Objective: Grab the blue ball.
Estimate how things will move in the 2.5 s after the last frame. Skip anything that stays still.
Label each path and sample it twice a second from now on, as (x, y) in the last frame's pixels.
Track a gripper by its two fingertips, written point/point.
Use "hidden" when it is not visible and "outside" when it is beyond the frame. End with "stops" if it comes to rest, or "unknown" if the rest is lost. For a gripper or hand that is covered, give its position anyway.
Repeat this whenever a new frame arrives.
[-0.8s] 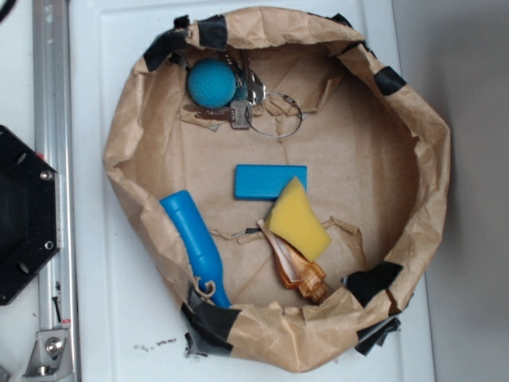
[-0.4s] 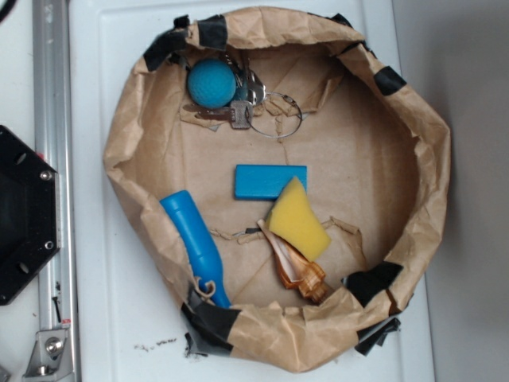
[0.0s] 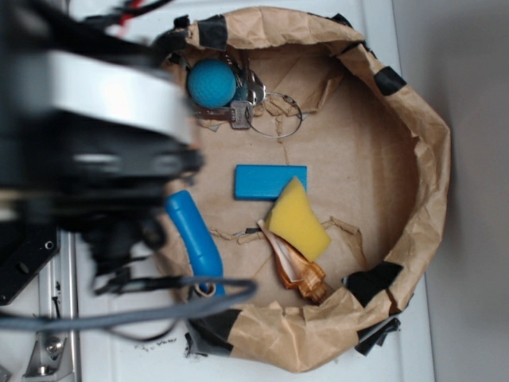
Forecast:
black robot gripper: (140, 248)/(162, 64) (197, 227)/(222, 71) (231, 203)/(256, 78) (194, 160)/(230, 43) (200, 123)/(223, 53) (229, 137)/(246, 87)

